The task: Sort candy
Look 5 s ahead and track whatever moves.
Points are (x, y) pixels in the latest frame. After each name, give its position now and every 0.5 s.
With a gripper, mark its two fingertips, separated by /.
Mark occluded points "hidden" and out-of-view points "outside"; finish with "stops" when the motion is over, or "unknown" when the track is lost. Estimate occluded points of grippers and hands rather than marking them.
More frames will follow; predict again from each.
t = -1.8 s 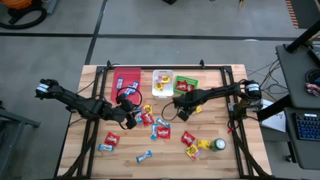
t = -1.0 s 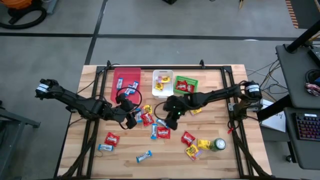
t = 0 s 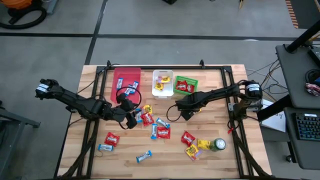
yellow candy packet: (196, 109) hidden hidden (162, 132) (162, 132) (162, 132) (158, 127) (151, 117) (151, 111) (157, 114) (158, 114)
robot's left gripper: (139, 105)/(141, 110) (140, 105)/(142, 110) (144, 107)/(145, 112) (155, 121)/(155, 127) (160, 128)/(159, 134) (161, 130)/(161, 132) (156, 127)/(156, 127) (146, 115)/(146, 115) (149, 114)/(149, 114) (155, 115)/(155, 115) (154, 114)/(155, 115)
robot's right gripper: (191, 112)/(196, 107) (190, 112)/(192, 110) (180, 119)/(180, 118) (166, 134)/(166, 134) (164, 135)/(164, 134) (164, 134)/(164, 134) (163, 127)/(163, 127) (159, 115)/(159, 113) (158, 116)/(158, 110) (158, 116)/(158, 110) (159, 114)/(159, 114)

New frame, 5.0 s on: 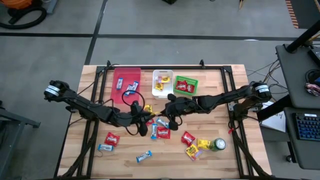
yellow candy packet: (158, 114) (161, 89) (162, 84) (162, 87) (163, 88) (165, 90) hidden (166, 91) stops
robot's left gripper: (154, 114)/(155, 115) (148, 110)/(149, 115) (143, 106)/(145, 111) (142, 106)/(144, 111) (142, 106)/(144, 111) (142, 106)/(144, 111) (139, 113)/(140, 118) (127, 131)/(129, 135) (114, 137)/(118, 141) (113, 137)/(116, 141) (118, 137)/(119, 137)
robot's right gripper: (159, 114)/(159, 114) (162, 92)/(162, 92) (164, 85)/(164, 85) (164, 88)/(164, 88) (164, 88)/(164, 88) (166, 83)/(167, 80) (162, 95)/(163, 93) (164, 115)/(164, 112) (164, 119)/(164, 116) stops

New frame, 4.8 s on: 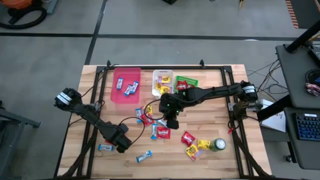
red Skittles packet: (111, 139) hidden hidden hidden (152, 122) (157, 125) hidden hidden hidden hidden (186, 87)
robot's left gripper: (114, 137)/(116, 139) (125, 133)/(125, 133) (138, 123)/(138, 123) (144, 121)/(144, 121) (151, 120)/(151, 120) (156, 122)/(156, 122) (157, 122)/(157, 122) (156, 120)/(157, 123) (150, 115)/(150, 120) (141, 116)/(142, 120) (138, 113)/(140, 117)
robot's right gripper: (164, 120)/(164, 117) (158, 125)/(158, 122) (149, 121)/(149, 118) (149, 114)/(151, 109) (149, 117)/(151, 112) (150, 117)/(152, 113) (151, 115)/(151, 115) (151, 115)/(151, 115) (159, 104)/(159, 104) (181, 80)/(181, 80) (184, 83)/(184, 83)

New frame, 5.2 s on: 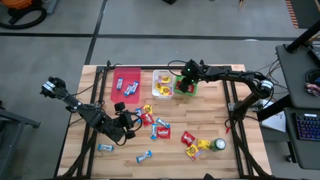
robot's left gripper: (139, 113)/(140, 117) (139, 113)/(140, 117) (140, 119)/(141, 123) (146, 129)/(149, 134) (149, 129)/(154, 134) (150, 127)/(154, 132) (143, 129)/(146, 134) (144, 128)/(148, 134) (145, 129)/(147, 132) (143, 129)/(143, 130) (133, 102)/(133, 102)
robot's right gripper: (181, 81)/(181, 81) (183, 81)/(185, 79) (175, 95)/(176, 93) (177, 117)/(178, 115) (182, 126)/(182, 124) (182, 128)/(183, 125) (182, 126)/(183, 124) (182, 126)/(183, 123) (182, 126)/(183, 123) (183, 125)/(184, 123) (177, 123)/(177, 120)

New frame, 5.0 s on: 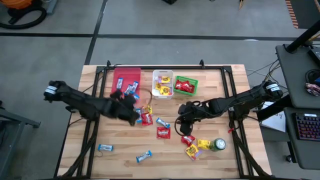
blue candy bar: (163, 123) (163, 123) (163, 123) (163, 123) (163, 122) (162, 122) (162, 121) (162, 121) (162, 120) (158, 121) (154, 115)
robot's left gripper: (133, 102)/(133, 102) (126, 82)/(127, 83) (122, 79)/(125, 81) (135, 94)/(138, 98) (141, 108)/(142, 112) (143, 109)/(144, 113) (146, 111)/(147, 116) (147, 112)/(148, 116) (148, 113)/(149, 118) (149, 122)/(149, 127) (148, 121)/(148, 126)
robot's right gripper: (177, 123)/(177, 120) (174, 117)/(175, 114) (171, 116)/(172, 114) (166, 122)/(167, 119) (163, 125)/(164, 123) (164, 124)/(164, 122) (163, 124)/(164, 121) (163, 124)/(165, 119) (163, 121)/(164, 121) (160, 121)/(160, 120) (155, 115)/(156, 114)

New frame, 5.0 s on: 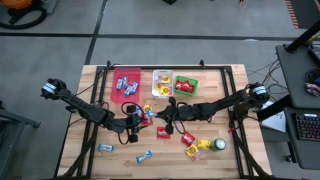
blue candy bar: (154, 115) (154, 111) (148, 103) (139, 93) (134, 93) (130, 96) (126, 98) stops
robot's left gripper: (148, 121)/(148, 126) (147, 118)/(147, 123) (132, 104)/(134, 108) (127, 99)/(129, 104) (127, 99)/(129, 103) (127, 99)/(129, 103) (129, 102)/(131, 106) (135, 108)/(137, 112) (138, 112)/(140, 116) (151, 126)/(151, 131) (156, 131)/(156, 133)
robot's right gripper: (155, 115)/(156, 114) (156, 117)/(156, 117) (154, 99)/(154, 99) (140, 93)/(140, 92) (134, 92)/(134, 91) (135, 95)/(136, 90) (146, 104)/(147, 101) (164, 125)/(165, 121) (174, 135)/(174, 129) (178, 140)/(179, 134) (173, 135)/(176, 130)

